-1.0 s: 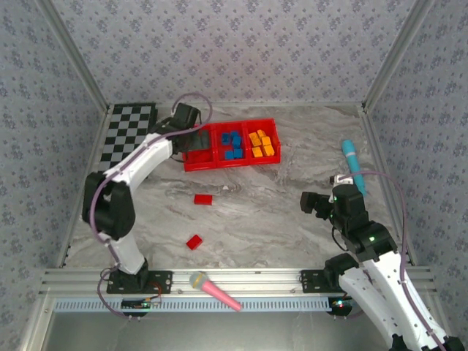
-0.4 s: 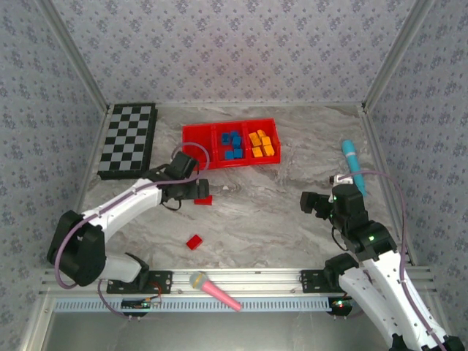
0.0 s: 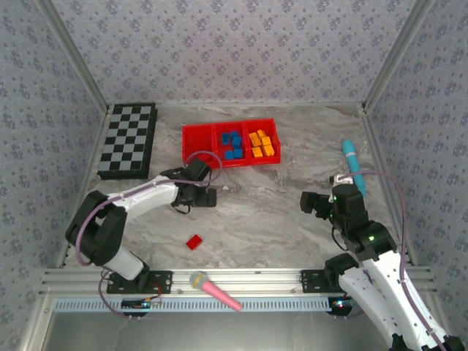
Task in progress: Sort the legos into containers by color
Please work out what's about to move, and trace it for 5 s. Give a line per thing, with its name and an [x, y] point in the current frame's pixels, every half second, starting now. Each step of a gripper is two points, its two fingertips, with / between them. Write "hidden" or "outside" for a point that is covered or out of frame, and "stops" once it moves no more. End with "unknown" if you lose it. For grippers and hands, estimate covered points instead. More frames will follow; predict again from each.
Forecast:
robot's left gripper: [184, 200]/[209, 200] [193, 202]/[215, 204] [195, 200]/[210, 199] [186, 181]/[202, 180] [190, 143]/[205, 141] [188, 137]/[208, 135] [174, 159]/[200, 156] [173, 220]/[198, 210] [188, 240]/[207, 226] [189, 243]/[205, 228] [190, 243]/[205, 230]

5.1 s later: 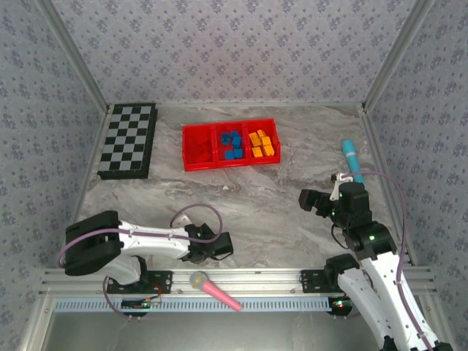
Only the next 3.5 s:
robot's left gripper: [190, 242]/[204, 231] [193, 240]/[203, 233] [204, 219]/[214, 213] [179, 164]/[189, 159] [190, 139]/[200, 136] [184, 139]/[207, 133] [172, 140]/[197, 134] [136, 169]/[165, 165]
robot's right gripper: [304, 192]/[330, 197] [305, 192]/[331, 197] [305, 192]/[331, 197] [305, 192]/[331, 197] [306, 193]/[332, 198] [307, 192]/[333, 197] [307, 193]/[334, 198] [317, 182]/[346, 187]

